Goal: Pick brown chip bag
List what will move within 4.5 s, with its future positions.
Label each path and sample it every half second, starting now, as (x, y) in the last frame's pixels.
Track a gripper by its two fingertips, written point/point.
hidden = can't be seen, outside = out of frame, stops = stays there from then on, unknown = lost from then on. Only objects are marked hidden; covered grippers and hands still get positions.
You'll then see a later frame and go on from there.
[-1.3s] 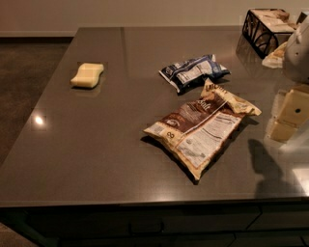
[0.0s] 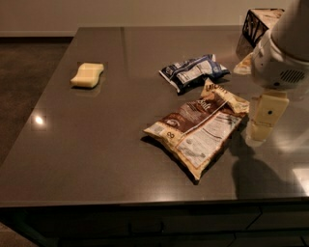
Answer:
brown chip bag: (202, 126) (202, 126) (202, 126) (202, 126) (202, 126) (202, 126) (202, 125) (204, 121) (206, 111) (200, 95)
robot gripper: (234, 72)/(253, 145) (215, 82)/(257, 148) (200, 91)/(258, 147) (192, 96)/(254, 145) (187, 98)/(248, 144) (184, 101)/(235, 142) (189, 104)/(225, 138) (197, 107)/(213, 129) (201, 102)/(203, 112) (198, 84)/(200, 94)

